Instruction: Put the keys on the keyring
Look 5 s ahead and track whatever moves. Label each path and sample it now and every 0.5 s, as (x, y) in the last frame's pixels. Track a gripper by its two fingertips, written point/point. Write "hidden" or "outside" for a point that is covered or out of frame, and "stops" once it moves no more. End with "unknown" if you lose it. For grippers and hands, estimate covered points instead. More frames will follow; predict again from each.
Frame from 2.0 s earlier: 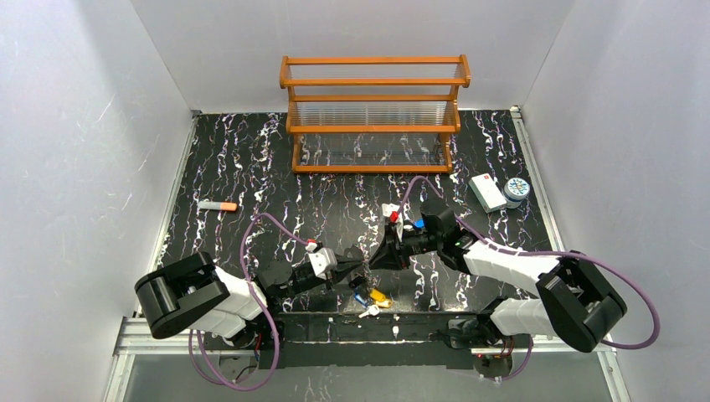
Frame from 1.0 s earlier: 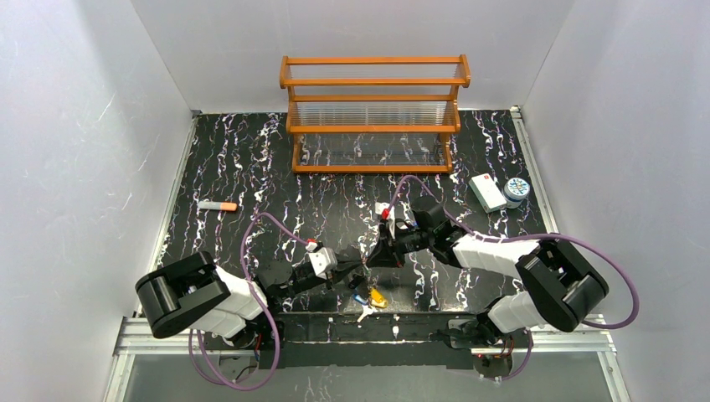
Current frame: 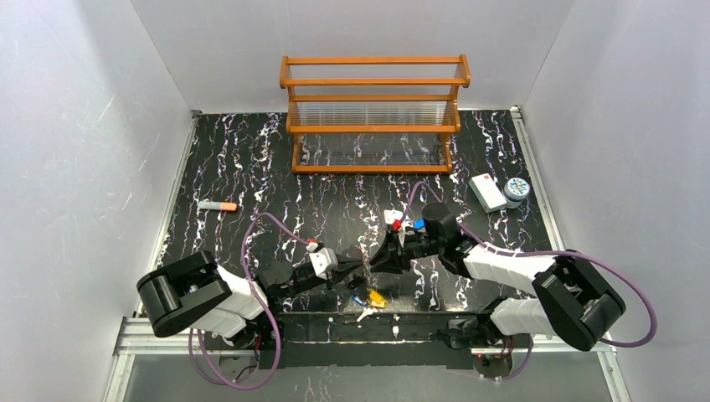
large metal keyring: (356, 264) (357, 266) (357, 268) (358, 274) (361, 279) (361, 279) (361, 279) (361, 279) (361, 279) (354, 270) (351, 266)
green-tagged key: hidden hidden hidden (376, 270) (378, 275) (378, 275) (377, 276) (376, 276) (375, 276) (368, 266) (365, 261)
robot's left gripper: (363, 260)/(364, 262) (363, 260)/(364, 262) (357, 249)/(362, 259) (356, 255)/(360, 265) (367, 269)/(369, 277) (372, 270)/(373, 275) (369, 262)/(371, 270) (372, 267)/(373, 271) (374, 267)/(375, 269) (360, 260)/(361, 261) (361, 258)/(362, 260)

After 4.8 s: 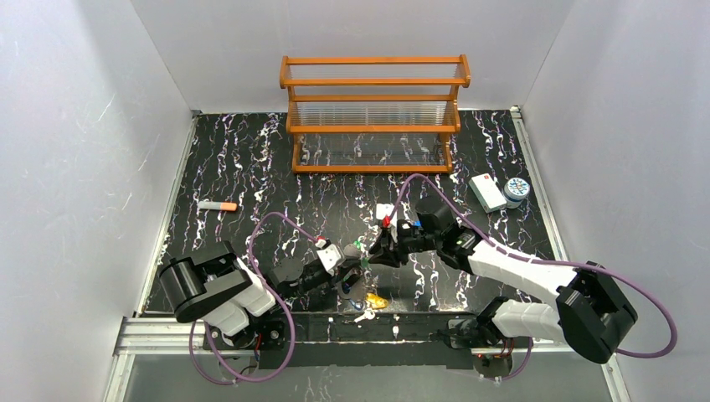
blue-tagged key: (359, 308) (357, 302) (357, 300) stops
robot's left gripper: (360, 258)/(361, 259) (361, 256)/(361, 257) (361, 254)/(362, 255) (360, 253)/(361, 254) (360, 251)/(361, 253) (360, 252)/(361, 254) (360, 252)/(361, 254) (360, 252)/(361, 254) (360, 252)/(361, 254) (354, 241)/(360, 251) (360, 250)/(365, 261)

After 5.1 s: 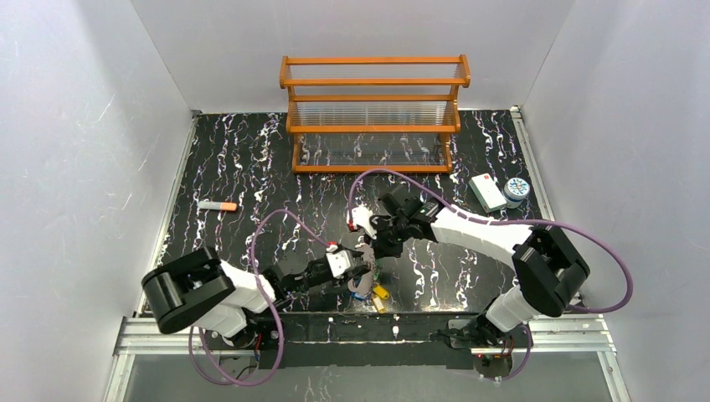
yellow-tagged key: (379, 295) (377, 299) (378, 302) (382, 305) (382, 307) stops
green-tagged key: (375, 272) (375, 276) (362, 257) (367, 256) (367, 254) (365, 254) (374, 277) stops
robot's left gripper: (364, 253)/(368, 264) (372, 260)/(374, 268) (365, 255)/(368, 264) (373, 258)/(375, 267) (376, 259)/(378, 267) (357, 254)/(361, 263) (358, 262)/(361, 271) (368, 264)/(369, 270) stops
robot's right gripper: (376, 257)/(376, 257) (373, 262)/(373, 262) (378, 271)/(378, 271) (389, 273)/(389, 273) (386, 275)/(386, 275) (375, 273)/(375, 273) stops

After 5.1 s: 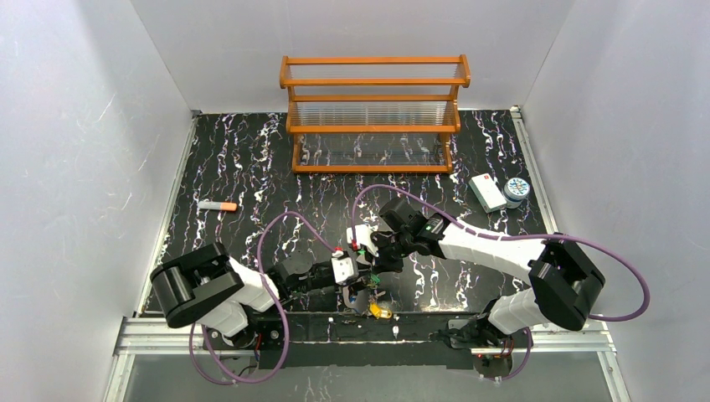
large metal keyring: (357, 284) (357, 282) (354, 270) (357, 262) (357, 261) (352, 263) (349, 260) (351, 257) (354, 253) stops
yellow-tagged key: (378, 311) (378, 310) (377, 307) (375, 303) (373, 300) (370, 301) (368, 302) (365, 296) (361, 290) stops
blue-tagged key: (353, 301) (354, 303) (357, 305) (358, 297) (356, 292) (352, 296) (350, 300) (347, 292) (344, 282) stops
green-tagged key: (375, 280) (374, 279) (368, 274) (367, 272) hidden hidden hidden hidden (362, 259) stops
black-tagged key: (358, 287) (356, 285) (353, 282) (356, 277) (356, 277) (351, 280) (349, 278) (347, 274) stops
robot's left gripper: (371, 267)/(372, 271) (370, 266)/(371, 267) (363, 262)/(364, 264) (364, 257)/(365, 259) (364, 257)/(364, 258) (363, 256)/(364, 258) (359, 255)/(360, 257) (355, 247)/(356, 249) (356, 251)/(357, 253) stops
robot's right gripper: (372, 272)/(372, 272) (371, 272)/(371, 267) (376, 256)/(377, 248) (370, 260)/(370, 256) (367, 259)/(367, 256) (362, 265)/(362, 264) (360, 263)/(361, 254) (368, 257)/(376, 234) (371, 249)/(387, 228) (370, 266)/(375, 251) (366, 259)/(367, 247)

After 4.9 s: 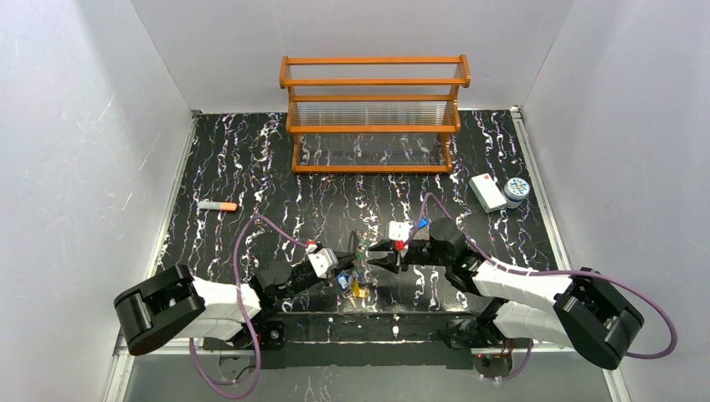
green-tagged key: (363, 260) (361, 260) (360, 264) (359, 264) (359, 264) (359, 264) (361, 264) (362, 266) (367, 270) stops
robot's right gripper: (367, 260)/(368, 249) (363, 259)/(363, 247) (362, 253)/(363, 241) (365, 249)/(367, 239) (363, 260)/(363, 251) (361, 255)/(362, 246) (357, 245)/(357, 245) (358, 244)/(358, 244) (364, 251)/(364, 251) (366, 254)/(366, 254) (355, 242)/(355, 242)

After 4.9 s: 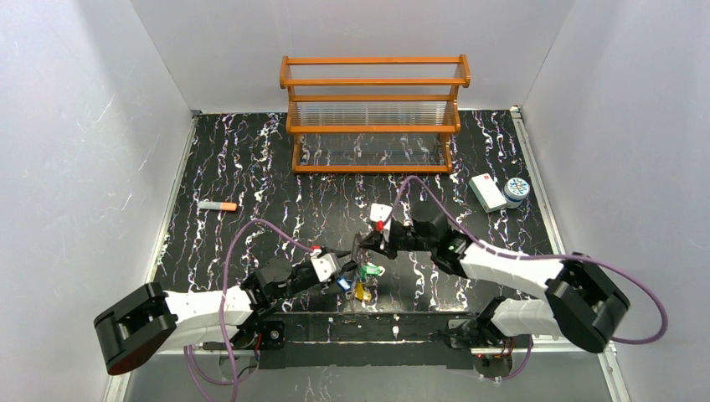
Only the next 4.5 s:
large metal keyring: (356, 255) (350, 265) stops
yellow-tagged key: (362, 292) (381, 283) (385, 282) (384, 284) (382, 288) (380, 292) (379, 293) (378, 293) (377, 294) (372, 296)
blue-tagged key: (345, 287) (364, 293) (368, 294) (366, 295) (363, 298) (361, 301) (361, 302) (358, 302) (357, 302) (352, 303)
robot's left gripper: (352, 252)/(356, 261) (339, 245)/(345, 254) (338, 251)/(342, 259) (346, 249)/(350, 256) (351, 253)/(352, 255) (349, 251)/(351, 256) (352, 259)/(353, 262) stops

